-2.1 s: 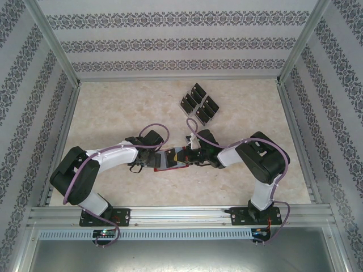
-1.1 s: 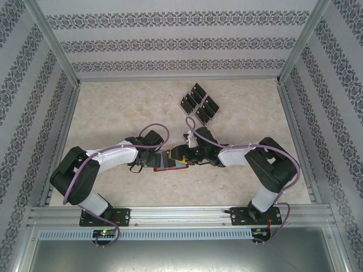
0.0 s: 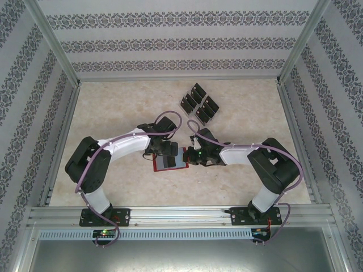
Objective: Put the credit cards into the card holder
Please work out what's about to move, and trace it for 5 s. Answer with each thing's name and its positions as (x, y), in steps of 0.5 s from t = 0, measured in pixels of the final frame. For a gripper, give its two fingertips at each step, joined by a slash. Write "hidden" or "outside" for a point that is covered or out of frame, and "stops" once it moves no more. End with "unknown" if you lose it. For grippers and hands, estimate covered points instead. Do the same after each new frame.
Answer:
black credit card: (168, 159) (166, 159) (164, 160) (160, 163) stops
robot's left gripper: (155, 152)/(173, 153) (158, 155)/(175, 156) (152, 156)/(170, 158) (146, 159)/(164, 162) (143, 156)/(162, 159) (134, 161)/(153, 161) (133, 164)/(152, 163) (134, 164)/(152, 163) (134, 164)/(152, 163) (131, 157)/(149, 153) (128, 160)/(147, 155)
robot's right gripper: (183, 160)/(183, 160) (182, 159)/(183, 159) (182, 159)/(183, 159) (182, 159)/(182, 159) (181, 158)/(181, 158) (177, 152)/(181, 153) (176, 158)/(180, 159) (171, 159)/(177, 159) (166, 159)/(172, 160) (163, 158)/(169, 159) (165, 155)/(171, 156)

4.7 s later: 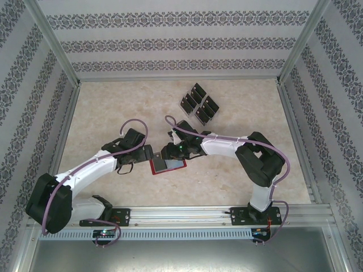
robot's left gripper: (129, 157)/(148, 153) (128, 160)/(147, 156) (128, 160)/(147, 156) (129, 161)/(147, 156) (128, 160)/(146, 156) (124, 160)/(142, 153) (125, 162)/(142, 156) (126, 165)/(143, 160) stops
robot's right gripper: (162, 157)/(169, 158) (170, 155)/(177, 155) (172, 156)/(179, 156) (168, 159)/(175, 159) (163, 160)/(170, 159) (158, 159)/(165, 158) (165, 158)/(172, 157) (167, 160)/(175, 159) (165, 161)/(173, 160) (161, 161)/(169, 160) (166, 157)/(174, 156)

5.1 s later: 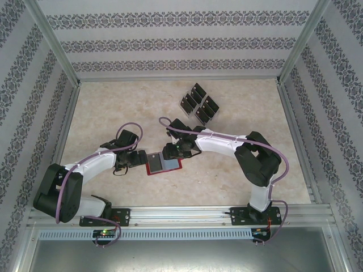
robot's left gripper: (126, 165)/(143, 160) (126, 165)/(143, 160) (126, 165)/(143, 160) (126, 165)/(143, 160) (126, 165)/(143, 160) (126, 165)/(143, 160) (126, 165)/(143, 160) (126, 165)/(143, 160) (123, 162)/(140, 156) (113, 155)/(131, 148) (115, 158)/(133, 151)
robot's right gripper: (166, 157)/(175, 156) (167, 159)/(175, 158) (164, 160)/(173, 159) (169, 160)/(177, 160) (170, 159)/(178, 159) (171, 161)/(179, 161) (169, 162)/(177, 162) (168, 162)/(176, 161) (160, 158)/(168, 158) (150, 163)/(158, 163) (152, 153)/(160, 153)

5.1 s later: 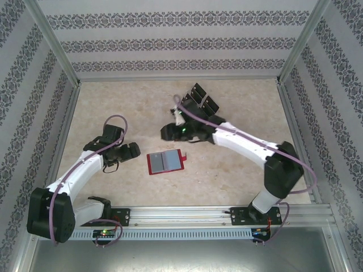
black credit card: hidden hidden (201, 117) (201, 117) (200, 117) (200, 117) (199, 116) (196, 111) (185, 129) (178, 146) (174, 154)
robot's left gripper: (119, 159)/(136, 152) (136, 161)/(154, 158) (136, 160)/(154, 158) (136, 160)/(154, 158) (136, 160)/(154, 158) (136, 160)/(154, 158) (136, 160)/(154, 158) (136, 160)/(154, 157) (133, 160)/(152, 159) (133, 162)/(152, 162) (129, 165)/(148, 165)
robot's right gripper: (162, 136)/(170, 137) (195, 118)/(204, 118) (200, 112)/(207, 110) (200, 114)/(207, 112) (201, 114)/(204, 113) (200, 114)/(202, 114) (200, 114)/(201, 114) (197, 101)/(198, 101) (188, 121)/(188, 121) (180, 149)/(180, 149) (176, 152)/(177, 152)

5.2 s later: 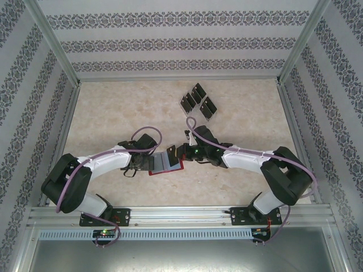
black credit card: (172, 156) (170, 158) (168, 159) stops
robot's right gripper: (176, 154)/(176, 154) (173, 155)/(173, 155) (171, 157)/(171, 157) (169, 157)/(169, 157) (169, 157)/(170, 157) (171, 157)/(172, 157) (170, 156)/(170, 156) (170, 158)/(170, 158) stops

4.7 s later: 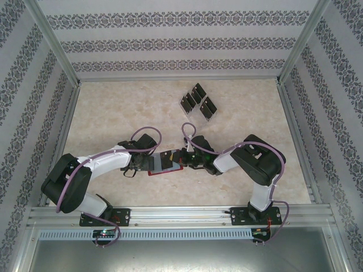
robot's right gripper: (171, 158)/(171, 158) (172, 159)/(172, 160) (173, 159)/(173, 159) (171, 159)/(171, 160) (169, 160)/(169, 160) (171, 160)/(172, 161) (170, 161)/(171, 161) (168, 160)/(168, 160) (166, 161)/(166, 161) (161, 159)/(166, 161) (167, 156)/(175, 160)

